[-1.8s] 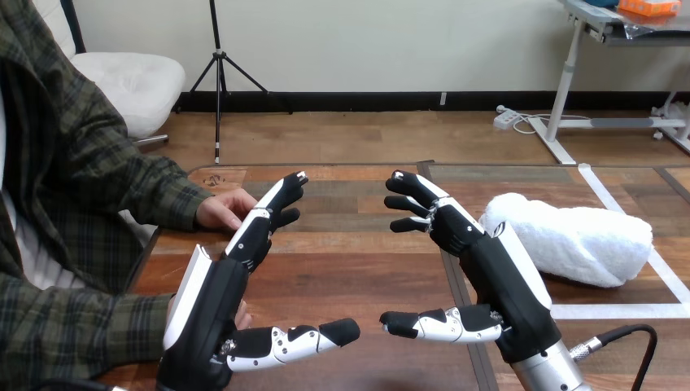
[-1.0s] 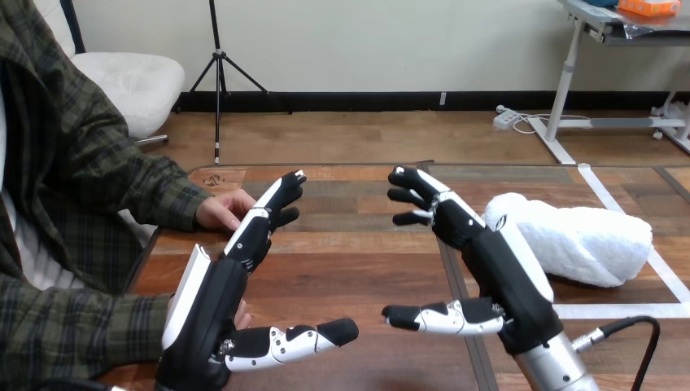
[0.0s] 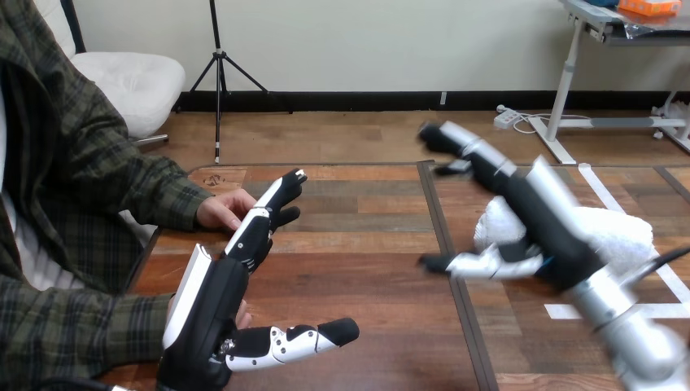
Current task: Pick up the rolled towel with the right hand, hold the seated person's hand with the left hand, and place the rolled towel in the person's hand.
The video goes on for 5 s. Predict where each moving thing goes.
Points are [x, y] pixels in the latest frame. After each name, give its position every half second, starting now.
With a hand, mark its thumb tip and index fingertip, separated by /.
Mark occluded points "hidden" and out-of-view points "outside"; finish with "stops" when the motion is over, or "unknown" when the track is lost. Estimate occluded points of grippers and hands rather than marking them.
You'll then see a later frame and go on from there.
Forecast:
rolled white towel: [562, 241] [562, 241] [562, 241] [562, 241] [562, 241] [562, 241] [562, 241] [562, 241] [558, 239] [553, 234] [549, 234]
left robot hand: [356, 328]/[303, 172] [357, 327]/[302, 171] [357, 327]/[301, 170] [356, 327]/[300, 169] [356, 328]/[302, 168] [358, 337]/[304, 173] [357, 350]/[307, 181] [358, 347]/[304, 172] [360, 347]/[306, 164] [360, 356]/[304, 166] [361, 365]/[303, 173]
right robot hand: [420, 261]/[423, 130] [453, 227]/[457, 93] [473, 213]/[472, 84] [500, 207]/[492, 84] [519, 208]/[510, 92] [524, 216]/[516, 113] [537, 239]/[535, 152] [553, 262]/[548, 175] [546, 279]/[542, 190] [537, 281]/[538, 193] [526, 280]/[530, 193]
human hand (farther from the camera) on the right: [243, 228]/[259, 214] [240, 229]/[257, 214] [240, 229]/[256, 215] [239, 228]/[256, 214] [248, 196]/[257, 199] [253, 179]/[258, 191] [253, 178]/[257, 191] [250, 179]/[252, 192] [248, 187]/[251, 199] [246, 201]/[257, 205] [245, 203]/[253, 208]

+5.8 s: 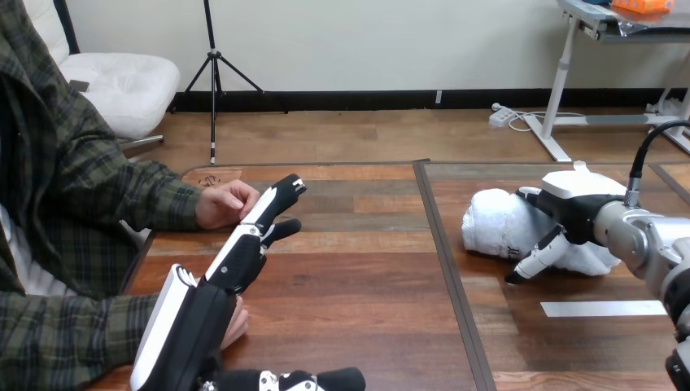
rolled white towel: [542, 232] [538, 235] [535, 240] [538, 253] [541, 261] [536, 266] [529, 271] [522, 276] [513, 268] [504, 257] [495, 246]
left robot hand: [362, 379]/[302, 183] [362, 385]/[306, 187] [362, 389]/[309, 190] [360, 389]/[309, 188] [358, 389]/[310, 189] [359, 389]/[311, 187] [361, 389]/[312, 184] [362, 389]/[314, 182] [365, 389]/[318, 183] [369, 389]/[323, 184] [373, 388]/[329, 186]
right robot hand: [508, 279]/[517, 192] [502, 272]/[515, 195] [499, 266]/[514, 200] [506, 265]/[515, 214] [505, 268]/[515, 223] [497, 270]/[509, 227] [487, 272]/[500, 230] [477, 273]/[492, 233] [473, 260]/[489, 222] [470, 244]/[488, 208] [467, 228]/[486, 193]

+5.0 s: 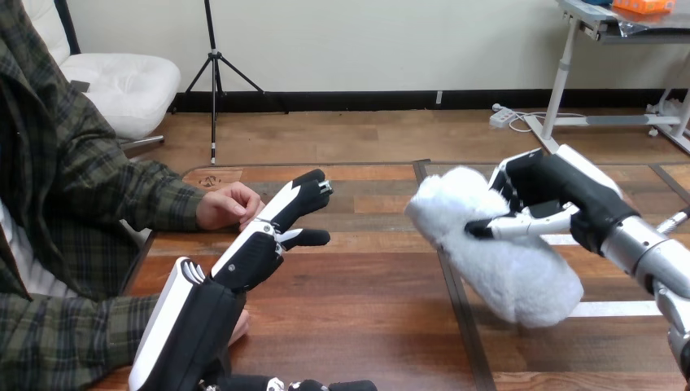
rolled white towel: [495, 246] [493, 223] [490, 201] [489, 203] [491, 218] [493, 238] [492, 234] [490, 227] [487, 232] [486, 235] [493, 223]
left robot hand: [373, 388]/[329, 186] [372, 388]/[329, 187] [369, 388]/[327, 191] [356, 389]/[323, 206] [336, 389]/[316, 230] [265, 386]/[245, 231] [211, 366]/[181, 220] [192, 363]/[174, 227] [171, 354]/[166, 224] [157, 355]/[161, 232] [147, 367]/[158, 253]
right robot hand: [467, 228]/[486, 193] [473, 203]/[493, 167] [477, 179]/[499, 144] [479, 178]/[503, 145] [482, 191]/[508, 160] [485, 210]/[509, 179] [486, 205]/[509, 176] [487, 203]/[508, 170] [489, 210]/[507, 173] [497, 219]/[509, 173] [512, 213]/[523, 159]

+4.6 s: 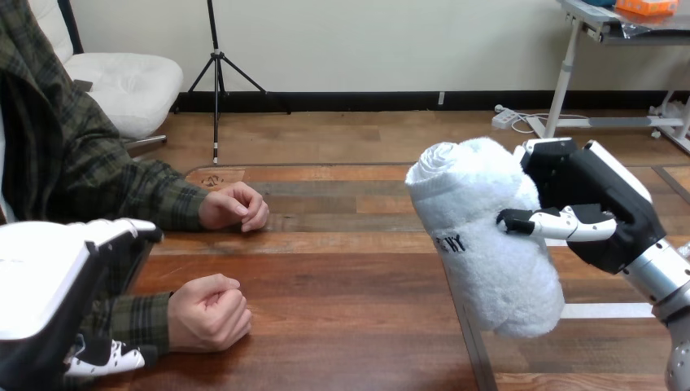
rolled white towel: [486, 235] [495, 220] [504, 212] [511, 208] [518, 203] [524, 197] [526, 196] [530, 200] [530, 205] [541, 202] [552, 200]
left robot hand: [154, 355]/[161, 234] [146, 370]/[157, 257] [149, 374]/[159, 267] [156, 374]/[164, 273] [160, 370]/[164, 272] [163, 363]/[164, 267] [167, 357]/[172, 262] [170, 352]/[177, 259] [174, 346]/[180, 258] [179, 340]/[184, 261] [186, 336]/[189, 270]
right robot hand: [499, 220]/[510, 173] [515, 212]/[526, 156] [530, 208]/[538, 142] [539, 207]/[547, 135] [548, 204]/[556, 127] [555, 202]/[563, 120] [560, 200]/[568, 118] [566, 204]/[574, 119] [567, 209]/[574, 122] [581, 206]/[587, 117] [597, 205]/[601, 113]
human hand (nearer the camera) on the left: [239, 284]/[231, 295] [240, 284]/[232, 295] [243, 285]/[234, 296] [244, 285]/[235, 296] [244, 285]/[235, 296] [245, 285]/[236, 295] [246, 281]/[237, 292] [247, 275]/[239, 287] [251, 263]/[243, 276] [256, 249]/[250, 263] [261, 252]/[254, 266]

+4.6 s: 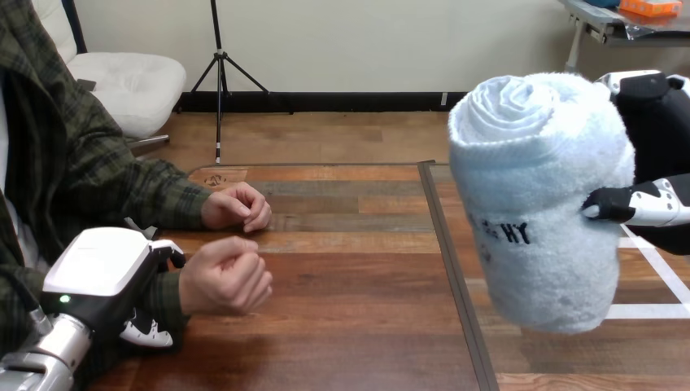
rolled white towel: [543, 201] [554, 200] [561, 198] [567, 196] [568, 195] [568, 195] [568, 195] [562, 197] [554, 199] [539, 202] [512, 209]
left robot hand: [180, 339]/[184, 262] [187, 336]/[190, 271] [192, 334]/[189, 267] [195, 333]/[186, 259] [194, 331]/[185, 263] [191, 329]/[185, 269] [190, 329]/[182, 270] [190, 329]/[181, 270] [190, 329]/[180, 269] [199, 326]/[189, 264] [223, 319]/[211, 252]
right robot hand: [584, 205]/[590, 116] [601, 205]/[603, 113] [608, 202]/[611, 111] [614, 198]/[618, 108] [616, 198]/[620, 108] [616, 198]/[620, 108] [616, 198]/[620, 109] [607, 200]/[612, 111] [597, 203]/[603, 112] [580, 207]/[584, 117] [552, 213]/[550, 125]
human hand (nearer the camera) on the left: [258, 246]/[251, 260] [261, 253]/[255, 267] [259, 254]/[253, 268] [256, 254]/[250, 267] [254, 251]/[248, 265] [252, 248]/[246, 264] [249, 248]/[243, 264] [248, 248]/[243, 263] [248, 247]/[243, 262] [255, 242]/[251, 257] [273, 231]/[270, 246]

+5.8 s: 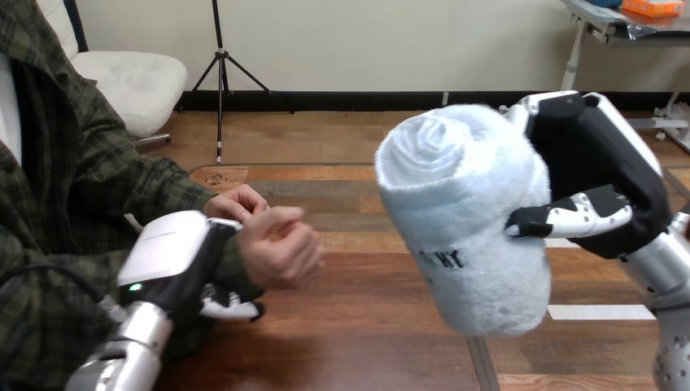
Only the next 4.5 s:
rolled white towel: [468, 219] [457, 221] [453, 226] [452, 237] [448, 249] [430, 248] [414, 249] [405, 250] [397, 246] [396, 247]
left robot hand: [262, 309]/[246, 233] [294, 302]/[277, 226] [323, 297]/[307, 221] [348, 294]/[333, 215] [363, 294]/[347, 213] [370, 298]/[350, 213] [370, 302]/[350, 215] [369, 306]/[350, 217] [365, 307]/[346, 218] [362, 308]/[344, 219]
right robot hand: [507, 224]/[497, 138] [497, 227]/[484, 140] [485, 230]/[475, 145] [478, 230]/[466, 152] [470, 233]/[451, 163] [453, 240]/[430, 173] [431, 244]/[407, 178] [417, 246]/[394, 180] stops
human hand (nearer the camera) on the left: [302, 213]/[302, 229] [341, 202]/[344, 223] [369, 195]/[402, 263] [391, 199]/[424, 289] [399, 218]/[434, 322] [402, 228]/[446, 323] [390, 229]/[433, 320] [382, 231]/[419, 319] [378, 230]/[414, 318] [375, 232]/[412, 321]

